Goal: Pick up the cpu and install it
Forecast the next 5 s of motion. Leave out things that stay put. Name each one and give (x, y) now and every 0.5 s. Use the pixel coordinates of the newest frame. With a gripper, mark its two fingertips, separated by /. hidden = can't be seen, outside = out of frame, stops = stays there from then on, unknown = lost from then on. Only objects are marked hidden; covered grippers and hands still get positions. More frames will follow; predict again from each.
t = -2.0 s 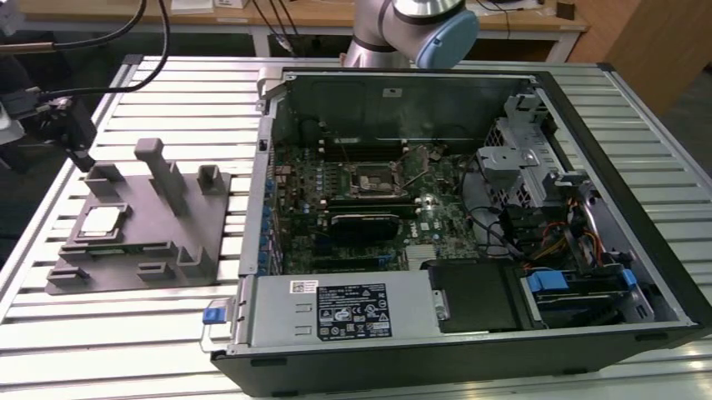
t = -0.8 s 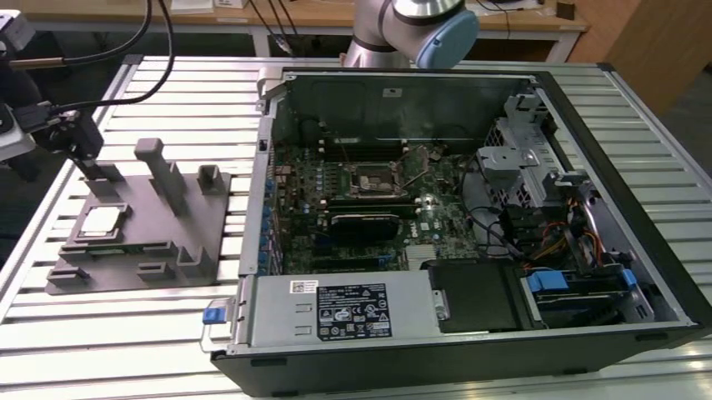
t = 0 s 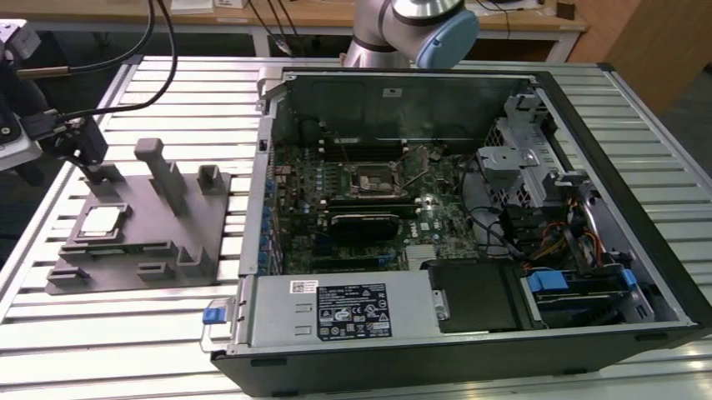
gripper: (104, 188)/(52, 190) (106, 190)/(55, 192) (108, 192)/(56, 194) (109, 194)/(59, 197) (111, 196)/(61, 198) (112, 198)/(62, 200) (114, 200)/(64, 202) (116, 202)/(66, 205) (118, 206)/(69, 207) (119, 209)/(72, 210) (121, 212)/(74, 212)

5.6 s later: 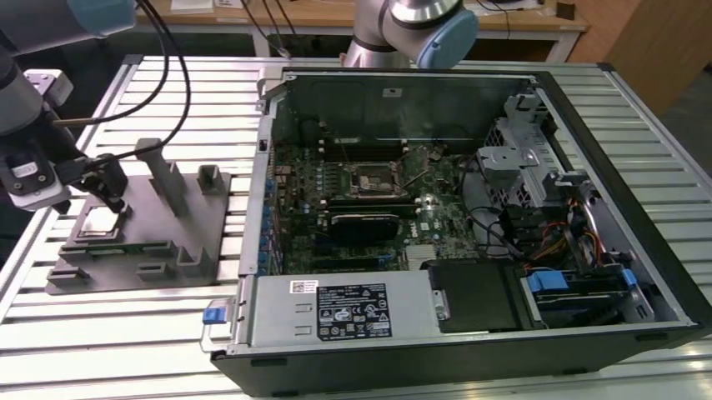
gripper: (123, 215)/(77, 216) (125, 217)/(79, 218) (126, 219)/(80, 220) (128, 222)/(83, 222) (129, 223)/(84, 224) (130, 225)/(86, 225) (128, 226)/(89, 226) (127, 226)/(91, 227) stops

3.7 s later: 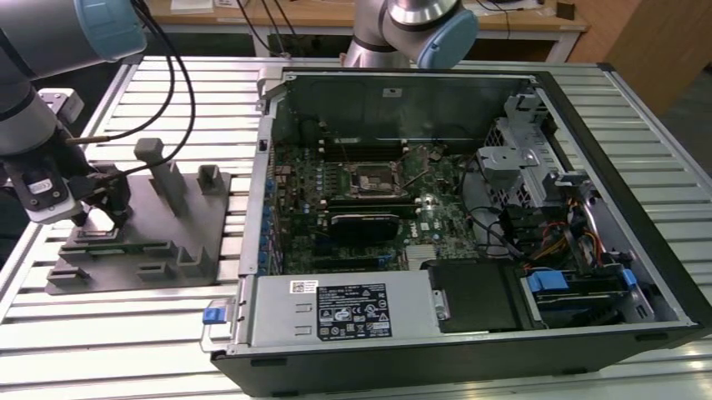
silver CPU: (101, 221) (101, 221) (101, 221) (101, 221) (101, 221) (101, 221) (101, 221) (99, 219) (96, 215) (92, 211) (89, 208)
gripper: (126, 227)/(92, 227) (125, 227)/(95, 227) (125, 227)/(95, 227) (125, 227)/(94, 227) (127, 226)/(91, 226) (127, 226)/(91, 226) (124, 226)/(94, 227) (123, 225)/(93, 225) (120, 221)/(90, 222) (117, 217)/(86, 217) (114, 213)/(83, 214)

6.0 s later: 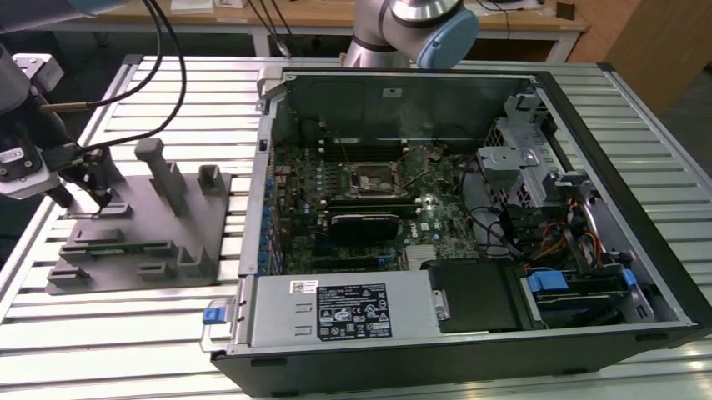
silver CPU: (85, 202) (83, 201) (82, 198) (79, 196) (78, 195) (77, 194) stops
gripper: (110, 209)/(79, 209) (109, 208)/(78, 208) (107, 206)/(76, 206) (105, 203)/(73, 203) (105, 202)/(72, 202) stops

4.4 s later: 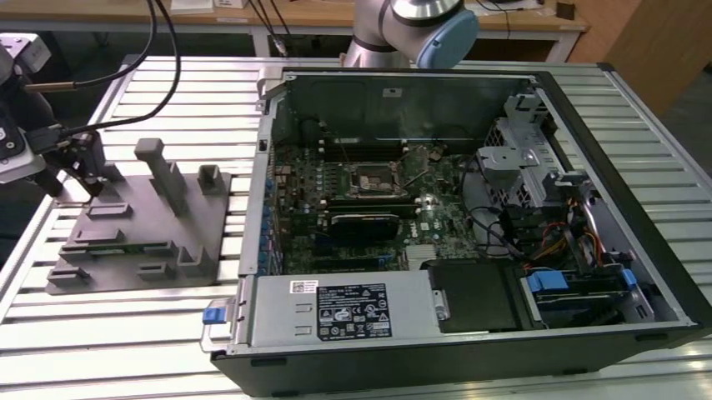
silver CPU: (75, 191) (74, 190) (73, 190) (72, 189) (71, 188) (71, 187) (69, 186) (68, 184) (66, 183) stops
gripper: (102, 199)/(69, 199) (101, 198)/(69, 198) (101, 197)/(68, 198) (100, 197)/(67, 197) (100, 196)/(66, 196) (99, 195)/(66, 195) (98, 194)/(65, 194) (97, 193)/(64, 193) (96, 191)/(62, 192) stops

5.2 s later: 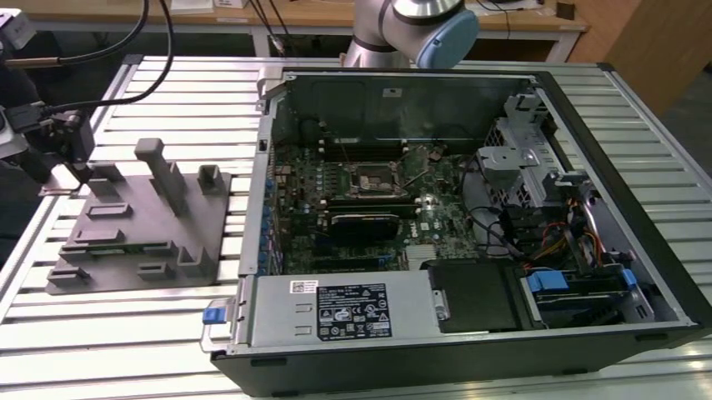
silver CPU: (61, 179) (59, 177) (57, 175) (56, 174) (55, 172) (53, 170) (51, 169) (49, 167) (47, 164) (44, 161) (42, 159)
gripper: (92, 186)/(58, 187) (91, 185)/(56, 185) (89, 183)/(55, 183) (88, 182)/(53, 182) (87, 180)/(52, 181) (86, 179)/(51, 179) (84, 177)/(49, 177) (83, 175)/(47, 175) (80, 172)/(45, 173) (79, 170)/(42, 170) (77, 168)/(40, 168)

